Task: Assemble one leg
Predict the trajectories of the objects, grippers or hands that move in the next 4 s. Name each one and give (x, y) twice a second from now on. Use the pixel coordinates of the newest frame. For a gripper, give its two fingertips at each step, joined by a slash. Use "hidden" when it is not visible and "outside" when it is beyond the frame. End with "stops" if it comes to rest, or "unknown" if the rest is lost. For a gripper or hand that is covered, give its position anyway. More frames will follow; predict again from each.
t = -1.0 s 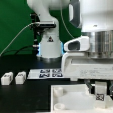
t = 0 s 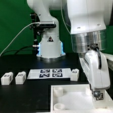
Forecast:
white table leg with tags: (99, 95) (100, 96) (100, 96) (101, 95) (100, 96) stops
gripper: (94, 90)/(96, 95) (89, 90)/(105, 95) (84, 92)/(108, 93) (96, 91)/(111, 90) (94, 90)/(104, 92) (96, 88)/(98, 93) (95, 86)/(99, 96) (88, 87)/(106, 95) (86, 89)/(106, 95)

